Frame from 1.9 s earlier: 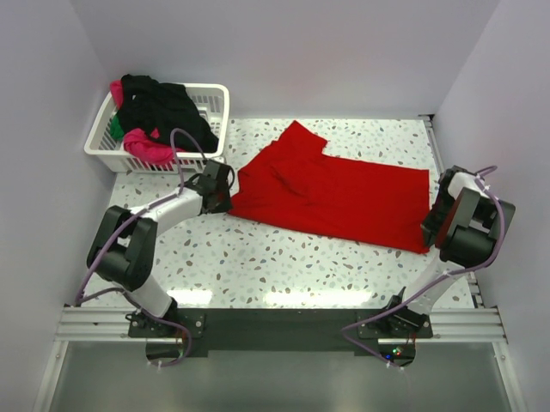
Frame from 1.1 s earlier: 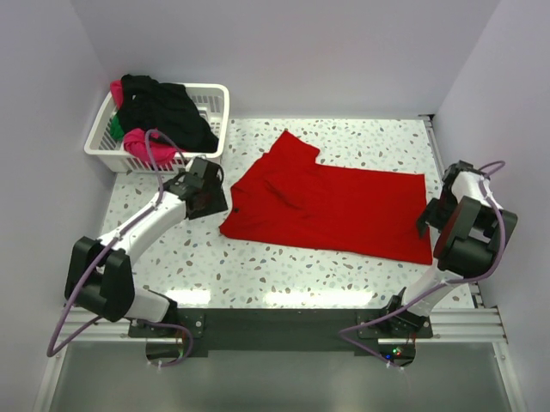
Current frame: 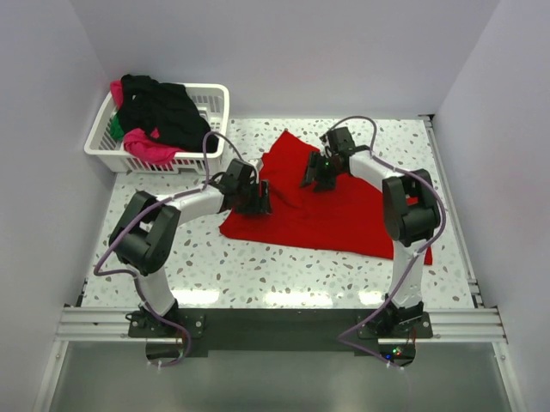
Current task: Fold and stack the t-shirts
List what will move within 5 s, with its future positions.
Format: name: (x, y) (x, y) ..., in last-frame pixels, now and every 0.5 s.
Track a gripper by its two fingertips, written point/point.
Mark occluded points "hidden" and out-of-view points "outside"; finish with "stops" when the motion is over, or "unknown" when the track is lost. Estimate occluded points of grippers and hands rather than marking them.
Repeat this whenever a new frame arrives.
robot's right gripper: (301, 186)/(313, 190) (292, 189)/(301, 191) (292, 191)/(297, 192) (294, 199)/(294, 199) (297, 195)/(297, 195) (296, 192)/(299, 193) (291, 198)/(297, 200) (290, 200)/(292, 201) (295, 198)/(295, 198) (303, 199)/(303, 199) (305, 201)/(316, 203)

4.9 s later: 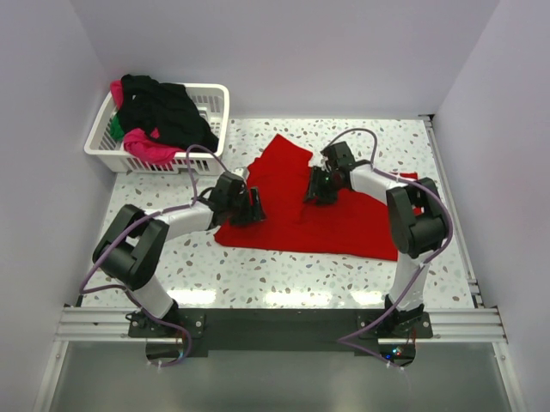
red t-shirt: (320, 207) (320, 207) (319, 208) (315, 221) (310, 239) (302, 248) (302, 248) (302, 248) (302, 248) (302, 248) (308, 246)
robot's left gripper: (249, 219)/(265, 217) (255, 199)/(273, 197) (252, 213)/(270, 213) (245, 228)/(263, 227) (233, 253)/(251, 248) (232, 238)/(253, 234) (245, 204)/(266, 205) (246, 187)/(266, 187) (250, 181)/(270, 181) (253, 178)/(273, 178) (256, 162)/(275, 162)
robot's right gripper: (304, 201)/(315, 204) (341, 186)/(357, 190) (350, 219)/(366, 224) (351, 232)/(367, 237) (353, 259)/(368, 266) (357, 239)/(373, 248) (378, 202)/(390, 208) (390, 202)/(400, 207) (393, 201)/(402, 205) (400, 202)/(400, 203) (412, 207)/(412, 207)

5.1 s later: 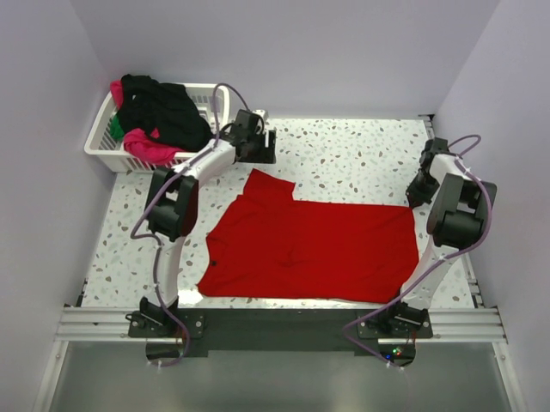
red t-shirt: (309, 245) (309, 245) (309, 245) (309, 245) (310, 242) (312, 235) (313, 223) (315, 222) (318, 227) (318, 232) (316, 235)
robot's left gripper: (256, 160)/(275, 161) (253, 159)/(269, 160) (249, 165)/(261, 165) (250, 169)/(258, 169) (256, 170)/(256, 170) (262, 150)/(262, 150) (265, 139)/(265, 139) (256, 155)/(256, 155) (254, 192)/(254, 192) (244, 206)/(244, 206) (238, 212)/(238, 212)
robot's right gripper: (413, 207)/(413, 207) (413, 207)/(413, 207) (413, 207)/(413, 207) (412, 207)/(412, 207) (411, 208)/(411, 208) (412, 196)/(412, 196) (408, 174)/(408, 174) (408, 183)/(408, 183) (409, 198)/(409, 198) (415, 211)/(415, 211) (417, 219)/(417, 219)

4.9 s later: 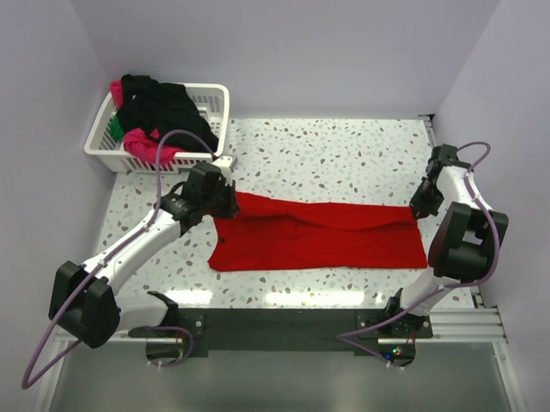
robot's left gripper: (239, 209)/(239, 209) (233, 228)/(248, 231) (226, 222)/(242, 223) (222, 201)/(235, 198) (224, 204)/(237, 201) (225, 206)/(239, 203) (225, 213)/(238, 210) (225, 219)/(237, 217) (224, 223)/(237, 220) (228, 222)/(240, 220) (231, 221)/(244, 219)
robot's right gripper: (416, 218)/(416, 218) (412, 218)/(425, 225) (359, 183)/(374, 187) (272, 203)/(282, 203) (263, 210)/(272, 209) (266, 214)/(273, 213) (273, 223)/(273, 223) (275, 232)/(275, 232) (279, 240)/(283, 239) (279, 235)/(288, 234) (265, 228)/(273, 226)

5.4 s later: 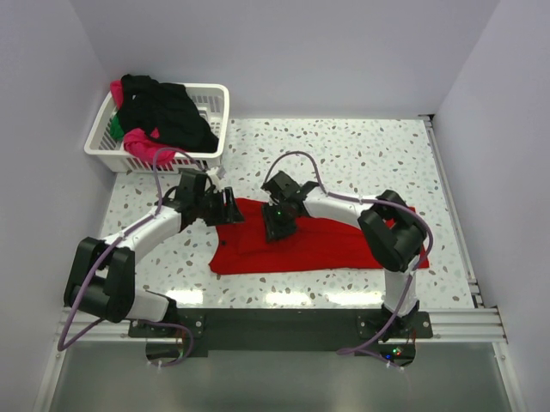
red t-shirt: (317, 237) (317, 237) (317, 237) (320, 226) (325, 218) (325, 217) (327, 217) (324, 218) (314, 221) stops
robot's left gripper: (231, 222)/(244, 220) (232, 222)/(245, 221) (251, 218)/(264, 216) (266, 198)/(278, 196) (287, 168)/(298, 168) (289, 158)/(301, 157) (276, 188)/(288, 186) (276, 176)/(287, 172) (286, 158)/(295, 155) (287, 149)/(297, 145) (283, 164)/(293, 159)
robot's right gripper: (267, 242)/(275, 240) (267, 245)/(275, 244) (296, 215)/(306, 214) (332, 218)/(343, 220) (336, 220)/(346, 222) (342, 215)/(354, 217) (341, 230)/(355, 232) (330, 230)/(343, 233) (300, 237)/(314, 240) (310, 240)/(325, 243) (313, 258)/(329, 260)

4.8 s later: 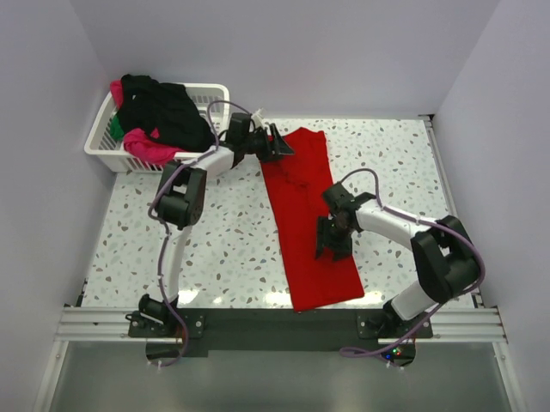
red t-shirt: (311, 221) (306, 218) (302, 216) (301, 215) (301, 215) (301, 215) (301, 215) (301, 215) (301, 217) (301, 220) (301, 222)
robot's left gripper: (284, 157)/(294, 152) (285, 161)/(294, 155) (288, 143)/(297, 138) (274, 149)/(287, 145) (263, 214)/(281, 216) (254, 273)/(273, 275) (253, 292)/(269, 293) (267, 293)/(275, 294) (272, 298)/(272, 298) (268, 303)/(268, 303) (268, 292)/(268, 292)
robot's right gripper: (316, 257)/(332, 260) (307, 257)/(321, 260) (295, 250)/(309, 254) (311, 253)/(328, 256) (330, 284)/(346, 286) (332, 291)/(344, 293) (334, 293)/(339, 294) (336, 294)/(339, 294) (338, 295)/(338, 295) (342, 299)/(342, 299) (339, 293)/(339, 293)

